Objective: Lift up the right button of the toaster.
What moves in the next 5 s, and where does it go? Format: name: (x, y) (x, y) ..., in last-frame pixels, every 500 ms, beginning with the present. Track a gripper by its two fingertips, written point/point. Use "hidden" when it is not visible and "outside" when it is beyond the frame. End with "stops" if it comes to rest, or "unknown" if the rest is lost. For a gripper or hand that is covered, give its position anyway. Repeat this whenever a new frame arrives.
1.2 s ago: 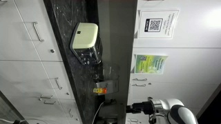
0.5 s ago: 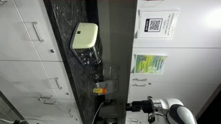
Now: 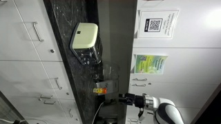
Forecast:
gripper: (119, 100)/(119, 95) (111, 94)/(110, 89) (103, 85)/(100, 81) (101, 84)/(97, 79) (100, 83)/(97, 78) (96, 78)/(92, 73) (92, 74)/(90, 73) (89, 72)/(89, 72) (88, 72)/(88, 72) (87, 69)/(86, 69) (86, 68)/(86, 68)

